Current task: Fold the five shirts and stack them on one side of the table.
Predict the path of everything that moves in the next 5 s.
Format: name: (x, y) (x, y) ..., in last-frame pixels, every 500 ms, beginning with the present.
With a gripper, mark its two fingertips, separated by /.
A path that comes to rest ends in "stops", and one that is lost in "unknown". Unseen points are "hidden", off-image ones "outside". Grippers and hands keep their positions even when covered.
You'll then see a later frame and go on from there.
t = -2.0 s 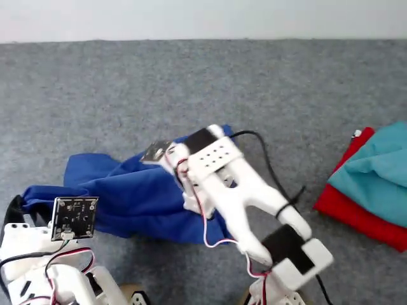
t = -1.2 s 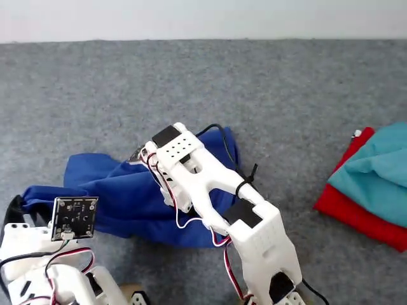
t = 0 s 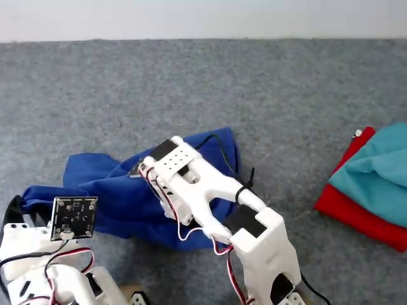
blue T-shirt: (146, 194) (145, 193) (124, 180) (142, 161) (159, 165) (160, 176) (154, 170) (147, 164) (157, 158) (162, 133) (162, 129)
left gripper: (19, 197)/(27, 203) (19, 197)/(27, 203) (0, 186)/(8, 184) outside outside outside outside (3, 71)/(11, 71) (39, 57)/(47, 58) (64, 23)/(71, 24) (75, 40)/(81, 40)
right gripper: (201, 229)/(206, 224) (198, 211)/(203, 207) (223, 140)/(228, 137) (290, 94)/(299, 90) (352, 99)/(364, 95) (373, 121)/(386, 117) (340, 121)/(351, 118) (307, 121)/(315, 118) (281, 104)/(287, 101) (263, 74)/(269, 71) (259, 81)/(264, 79)

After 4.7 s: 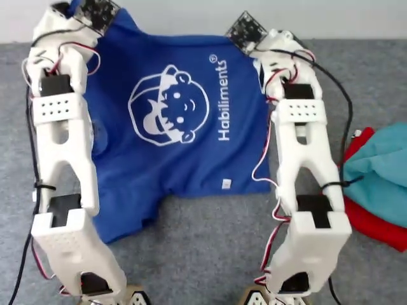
blue T-shirt: (160, 118) (163, 136) (166, 155) (168, 162) stops
left gripper: (64, 6)/(71, 8) (82, 62)/(88, 62) (100, 118)/(105, 116) (103, 172)/(108, 169) (91, 190)/(99, 183) (71, 192)/(81, 190) (73, 174)/(85, 173) (81, 152)/(93, 150) (85, 136)/(97, 133) (84, 128)/(94, 126) outside
right gripper: (258, 61)/(263, 58) (260, 95)/(265, 92) (262, 128)/(267, 126) (262, 150)/(268, 149) (271, 159)/(282, 157) (272, 161)/(286, 159) (266, 151)/(280, 148) (258, 138)/(272, 134) (251, 128)/(265, 123) (244, 124)/(259, 119) (198, 153)/(211, 146)

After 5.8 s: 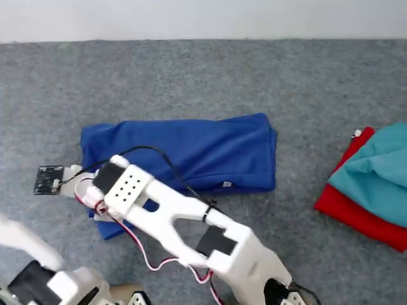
right gripper: (109, 213)/(117, 201) (102, 207)/(109, 196) (106, 185)/(112, 177) (128, 176)/(133, 170) (138, 175)/(143, 169) (115, 171)/(123, 159) (112, 174)/(120, 161) (108, 176)/(118, 163) (114, 178)/(123, 165) (133, 177)/(140, 168) (151, 176)/(157, 170)

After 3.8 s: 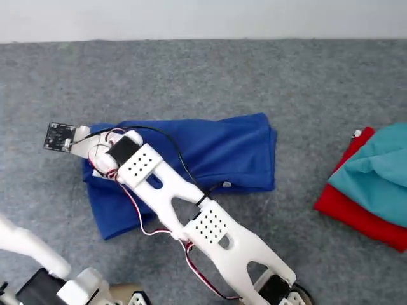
blue T-shirt: (169, 165) (169, 165) (169, 165) (169, 165) (169, 165) (169, 165) (169, 165) (169, 167) (173, 163) (176, 159) (178, 158)
right gripper: (106, 178)/(116, 165) (125, 177)/(133, 167) (144, 177)/(150, 169) (153, 175)/(158, 170) (131, 181)/(138, 172) (113, 212)/(121, 200) (103, 240)/(110, 228) (110, 232)/(114, 226) (122, 201)/(126, 196) (133, 170)/(138, 165) (132, 166)/(141, 156)

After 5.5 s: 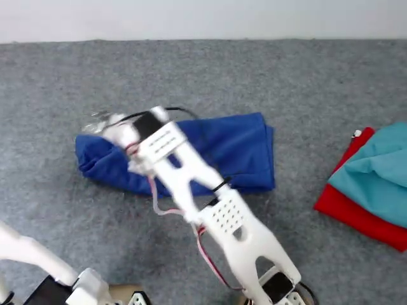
blue T-shirt: (178, 158) (178, 158) (178, 158) (178, 158) (178, 158) (178, 158) (178, 158) (206, 160) (218, 160) (193, 157) (172, 153)
right gripper: (148, 179)/(156, 170) (142, 163)/(151, 153) (167, 159)/(176, 151) (191, 154)/(200, 148) (226, 146)/(238, 142) (251, 156)/(266, 152) (253, 163)/(264, 160) (282, 161)/(290, 160) (280, 157)/(286, 155) (211, 157)/(217, 154) (153, 156)/(158, 152)

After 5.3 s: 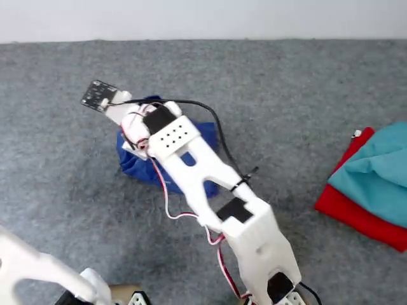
blue T-shirt: (168, 151) (167, 154) (167, 154) (167, 154) (167, 155) (167, 156) (167, 156) (168, 156) (172, 161) (196, 172) (230, 160)
right gripper: (134, 152)/(139, 148) (139, 149)/(147, 142) (140, 173)/(150, 164) (146, 181)/(155, 172) (165, 176)/(176, 167) (183, 177)/(197, 167) (194, 180)/(211, 171) (188, 190)/(203, 181) (198, 190)/(206, 185) (237, 182)/(243, 180) (273, 150)/(279, 149)

